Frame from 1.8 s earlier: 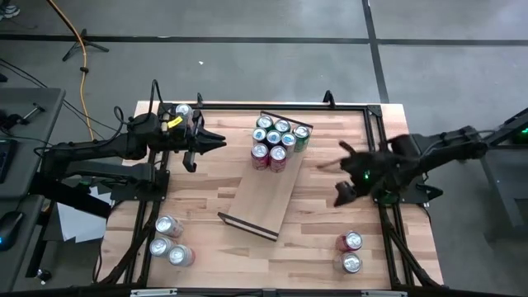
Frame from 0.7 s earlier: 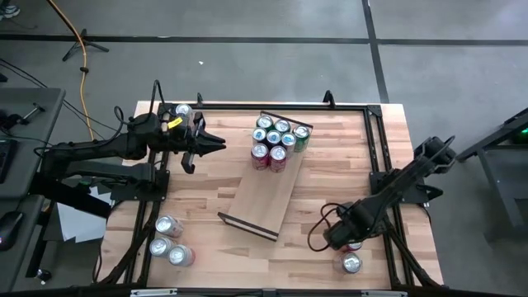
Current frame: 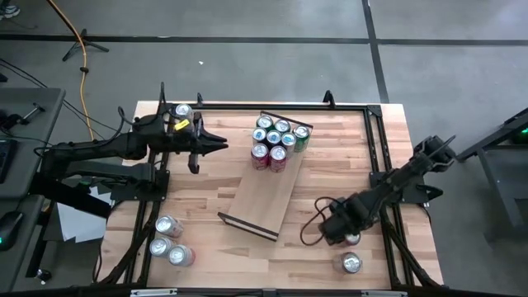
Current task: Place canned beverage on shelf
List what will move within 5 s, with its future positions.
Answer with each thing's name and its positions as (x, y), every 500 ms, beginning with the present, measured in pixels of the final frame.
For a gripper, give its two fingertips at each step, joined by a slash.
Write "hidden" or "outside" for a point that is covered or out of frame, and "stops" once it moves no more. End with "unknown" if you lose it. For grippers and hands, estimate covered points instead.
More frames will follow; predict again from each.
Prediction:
red soda can: (348, 237) (328, 209) (310, 185) (301, 174) (298, 169) (296, 167) stops
robot's right gripper: (341, 238)/(357, 231) (320, 209)/(334, 201) (305, 182)/(317, 172) (299, 174)/(309, 162) (296, 172)/(304, 158) (292, 169)/(302, 155) (287, 169)/(297, 154) (284, 167)/(294, 152) (304, 150)/(313, 135) (313, 167)/(313, 166) (305, 168)/(305, 168)

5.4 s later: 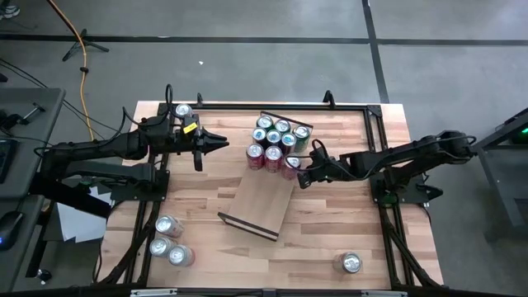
robot's left gripper: (227, 140)/(227, 140) (227, 141)/(227, 141) (226, 146)/(226, 146) (236, 139)/(236, 139) (247, 131)/(247, 131) (250, 131)/(250, 131) (252, 134)/(252, 134) (248, 129)/(248, 129) (232, 135)/(232, 135) (217, 149)/(217, 149) (217, 148)/(217, 148)
robot's right gripper: (300, 171)/(300, 171) (296, 175)/(296, 175) (293, 178)/(293, 178) (292, 177)/(292, 177) (289, 171)/(289, 171) (291, 163)/(291, 163) (292, 161)/(292, 161) (292, 160)/(292, 160) (283, 147)/(283, 147) (278, 147)/(278, 147) (278, 156)/(278, 156)

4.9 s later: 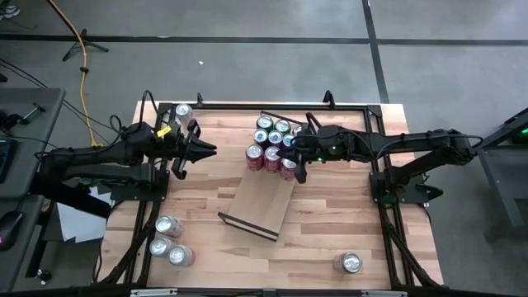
robot's left gripper: (217, 149)/(217, 149) (218, 140)/(218, 140) (218, 139)/(218, 139) (218, 139)/(218, 139) (218, 143)/(218, 143) (219, 140)/(218, 146) (218, 128)/(219, 145) (219, 130)/(220, 146) (174, 165)/(186, 176) (161, 192)/(176, 204) (154, 212)/(169, 225)

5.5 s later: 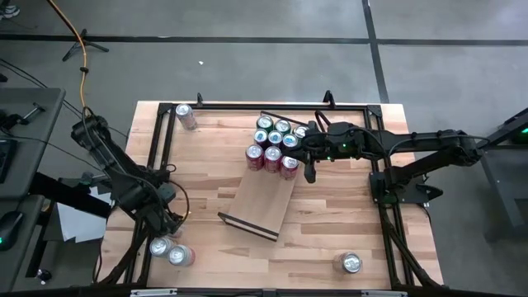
silver soda can: (169, 226) hidden hidden hidden hidden (173, 221) (194, 192) (224, 163) (254, 162) (267, 159) (269, 158)
robot's left gripper: (154, 211)/(170, 222) (155, 216)/(171, 229) (159, 223)/(174, 236) (160, 220)/(175, 233) (161, 223)/(170, 231) (159, 216)/(168, 223) (180, 187)/(189, 192) (217, 156)/(221, 167) (249, 152)/(248, 168) (257, 144)/(254, 160) (258, 142)/(256, 157)
robot's right gripper: (284, 153)/(284, 153) (284, 150)/(284, 150) (284, 150)/(284, 150) (284, 150)/(284, 150) (284, 150)/(284, 150) (284, 150)/(284, 150) (283, 149)/(283, 149) (279, 145)/(279, 136) (274, 155)/(274, 138) (266, 169)/(264, 148) (262, 170)/(260, 151)

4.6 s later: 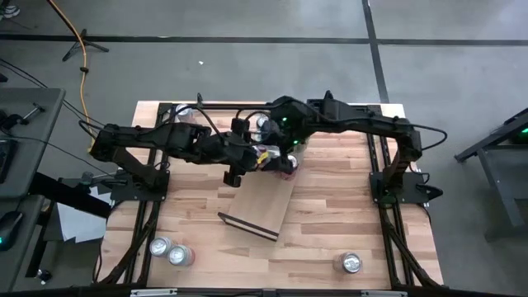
silver soda can: (269, 158) (268, 158) (271, 157) (279, 154) (262, 137) (246, 121) (239, 128) (225, 117) (228, 117) (250, 113) (256, 112)
robot's left gripper: (259, 143)/(257, 158) (259, 142)/(256, 157) (252, 143)/(249, 162) (238, 142)/(242, 158) (245, 140)/(250, 156) (239, 112)/(244, 129) (244, 111)/(247, 130) (234, 102)/(240, 116) (222, 100)/(231, 104) (243, 92)/(256, 94) (255, 99)/(265, 101)
robot's right gripper: (263, 170)/(261, 150) (261, 169)/(260, 152) (276, 168)/(273, 151) (289, 171)/(287, 154) (258, 152)/(258, 135) (244, 136)/(245, 117) (235, 146)/(236, 127) (246, 142)/(248, 119) (263, 154)/(266, 132) (249, 132)/(266, 112) (249, 126)/(266, 106)

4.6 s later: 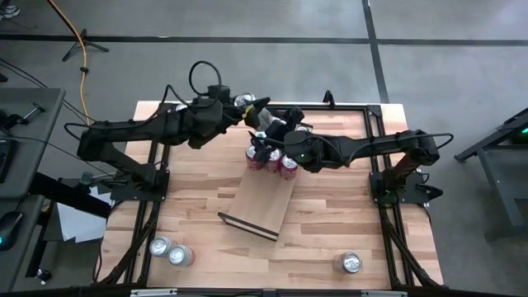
silver soda can: (254, 111) (257, 112) (261, 118) (269, 132) (268, 139) (265, 146) (262, 152) (242, 174) (233, 183) (236, 183) (243, 184)
robot's left gripper: (249, 93)/(260, 96) (256, 100)/(266, 101) (245, 91)/(259, 98) (232, 112)/(239, 127) (245, 127)/(244, 146) (260, 129)/(258, 148) (268, 135)/(268, 148) (246, 153)/(247, 166) (241, 174)/(241, 186) (246, 177)/(242, 190) (253, 178)/(250, 192)
robot's right gripper: (251, 130)/(268, 110) (250, 125)/(265, 107) (256, 128)/(268, 113) (270, 141)/(278, 125) (258, 153)/(258, 139) (258, 160)/(256, 144) (262, 163)/(260, 145) (284, 171)/(284, 152) (282, 170)/(287, 150) (273, 166)/(278, 149) (271, 167)/(276, 150)

